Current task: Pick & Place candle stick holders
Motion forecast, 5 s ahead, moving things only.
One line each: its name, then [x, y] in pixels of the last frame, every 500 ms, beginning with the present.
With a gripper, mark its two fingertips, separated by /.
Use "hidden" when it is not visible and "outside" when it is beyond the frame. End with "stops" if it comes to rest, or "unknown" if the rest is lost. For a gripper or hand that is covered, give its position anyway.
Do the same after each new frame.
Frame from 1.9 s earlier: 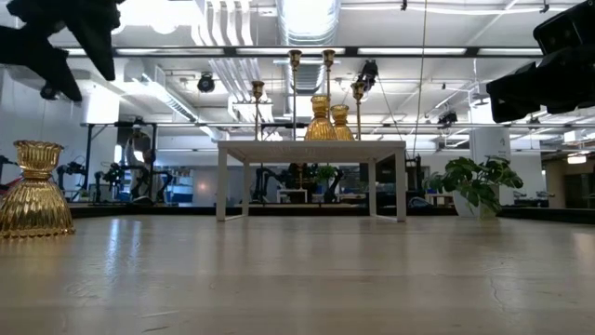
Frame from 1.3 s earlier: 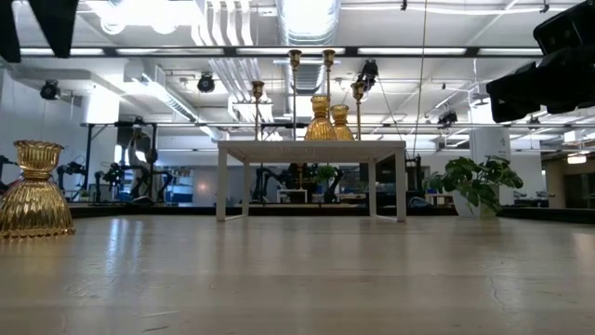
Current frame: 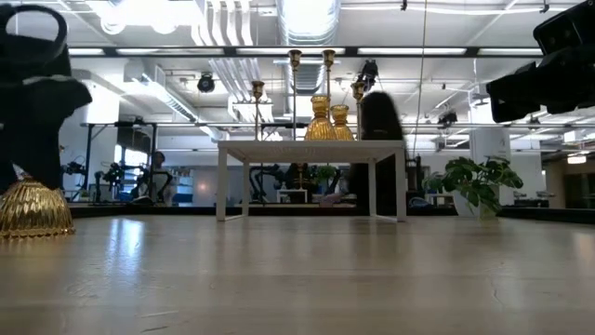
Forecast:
gold ribbed candlestick holder: [35, 190] [52, 192] [87, 192] [104, 193] [108, 193] [107, 192] [107, 190] [113, 183] [157, 118] [219, 94] [256, 98]
robot's left gripper: [7, 173]/[56, 172] [33, 205]/[74, 203] [75, 194]/[103, 191] [98, 191]/[119, 188] [101, 188]/[131, 180] [110, 188]/[139, 179] [126, 178]/[136, 174] [130, 171]/[141, 164] [170, 100]/[181, 96] [227, 74]/[236, 71] [264, 77]/[271, 73]

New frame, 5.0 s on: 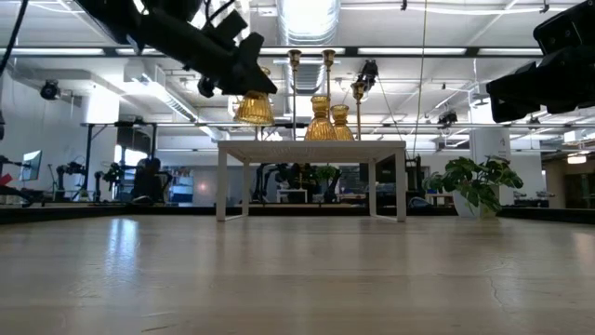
gold ribbed candlestick holder: [256, 98] [268, 114] [280, 121] stops
robot's left gripper: [264, 77]/[271, 73] [274, 95]/[281, 91] [284, 103]/[292, 100] [287, 106]/[294, 103] [289, 111]/[296, 107] [288, 114]/[297, 110] [289, 114]/[299, 109] [284, 114]/[301, 106] [279, 115]/[295, 108] [270, 103]/[285, 93] [262, 64]/[271, 43]

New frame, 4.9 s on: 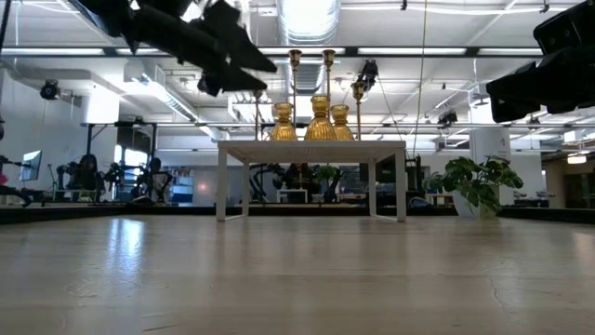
robot's left gripper: [264, 77]/[275, 59] [254, 36]/[257, 7] [197, 35]/[187, 9] [160, 67]/[141, 51] [158, 86]/[143, 77] stops

